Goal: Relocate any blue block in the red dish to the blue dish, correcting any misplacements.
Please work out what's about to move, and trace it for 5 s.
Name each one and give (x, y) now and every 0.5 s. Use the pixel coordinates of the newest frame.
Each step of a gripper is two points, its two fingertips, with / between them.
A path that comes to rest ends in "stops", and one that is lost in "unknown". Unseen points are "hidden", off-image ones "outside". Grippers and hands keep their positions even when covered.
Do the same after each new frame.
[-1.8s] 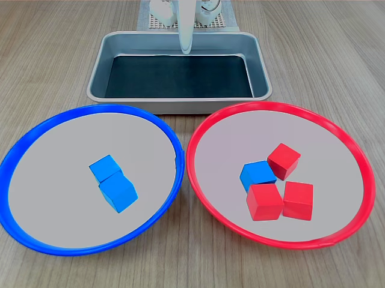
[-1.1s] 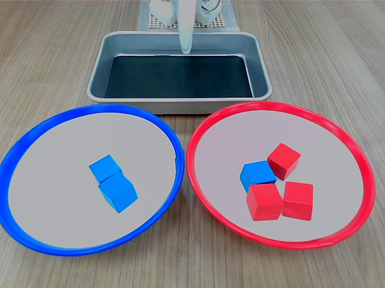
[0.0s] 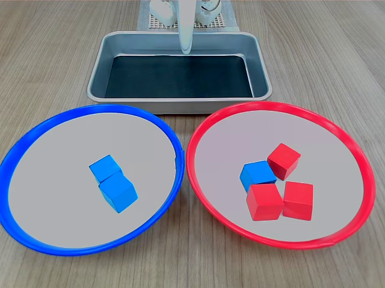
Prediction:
red cube: (283, 161) (283, 161) (283, 161) (283, 161) (283, 161) (283, 161) (283, 161) (283, 161) (282, 160) (277, 154) (273, 149)
white robot gripper: (186, 53)/(186, 49) (183, 43)/(183, 38) (181, 37)/(182, 32) outside (191, 91)/(220, 89) (222, 138)/(263, 141) (234, 155)/(278, 160) (234, 163)/(277, 167) (239, 183)/(279, 179) (242, 179)/(281, 176) (244, 176)/(284, 172)

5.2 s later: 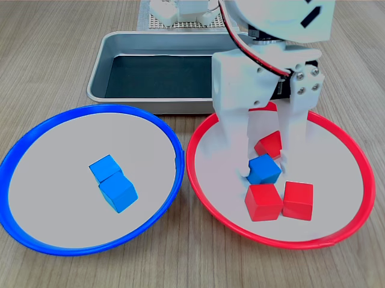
blue cube: (263, 171) (261, 172) (260, 174) (256, 175) (301, 139) (264, 76) (109, 91) (61, 128) (45, 163) (51, 176) (79, 197)
red cube: (271, 146) (267, 146) (264, 145) stops
white robot gripper: (245, 175)/(285, 170) (243, 180)/(282, 176) (241, 186)/(279, 182) (239, 187)/(271, 181) (281, 152)/(323, 151) (242, 91)/(285, 90) (108, 90)/(106, 108) (62, 130)/(51, 148) (48, 162)/(24, 183) (55, 174)/(32, 199) (84, 174)/(70, 198)

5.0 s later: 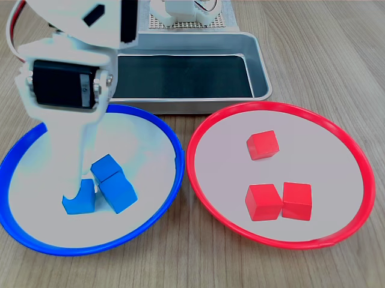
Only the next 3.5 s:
white robot gripper: (84, 174)/(70, 198) (98, 101)/(90, 105) (148, 37)/(145, 28) (199, 20)/(197, 12) (194, 51)/(192, 46) (191, 53)/(191, 49) (190, 55)/(189, 50) (189, 56)/(188, 52)

